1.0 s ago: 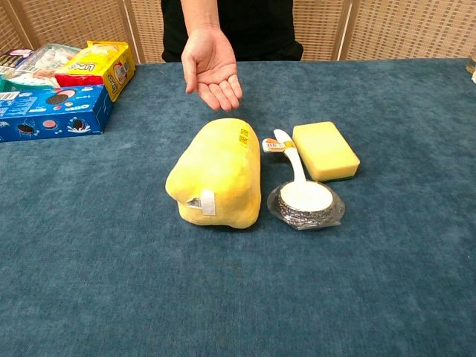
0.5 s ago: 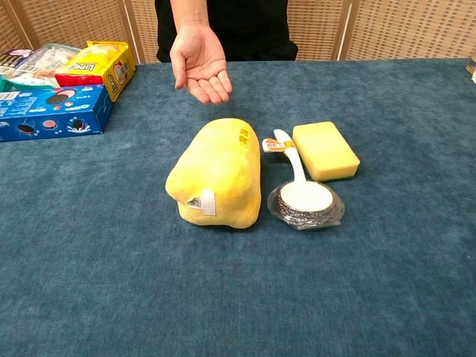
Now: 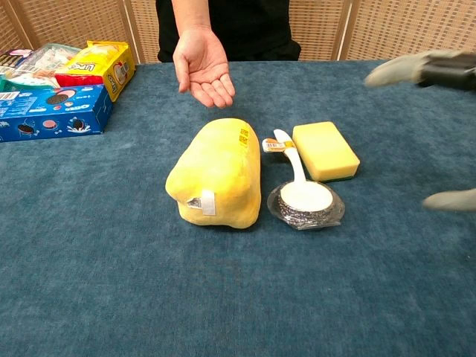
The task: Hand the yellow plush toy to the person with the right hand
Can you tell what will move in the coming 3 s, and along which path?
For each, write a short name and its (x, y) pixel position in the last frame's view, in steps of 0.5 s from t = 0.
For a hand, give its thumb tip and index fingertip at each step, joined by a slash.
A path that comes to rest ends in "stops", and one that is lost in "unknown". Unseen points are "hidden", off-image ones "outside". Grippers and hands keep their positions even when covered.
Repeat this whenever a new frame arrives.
yellow plush toy: (216, 174) (216, 174) (216, 174) (216, 175) (199, 151) (212, 24) (233, 30)
human hand on the left: (181, 91)/(210, 106) (185, 91)/(214, 106) (187, 91)/(215, 105) (186, 90)/(214, 103) (178, 90)/(207, 103) (175, 84)/(209, 97) (172, 68)/(231, 83)
right robot hand: (425, 203)/(367, 82) (306, 224)/(251, 119) (262, 213)/(218, 127) (251, 200)/(211, 141) (231, 172)/(190, 116) (245, 28)/(207, 0) (257, 31)/(222, 0)

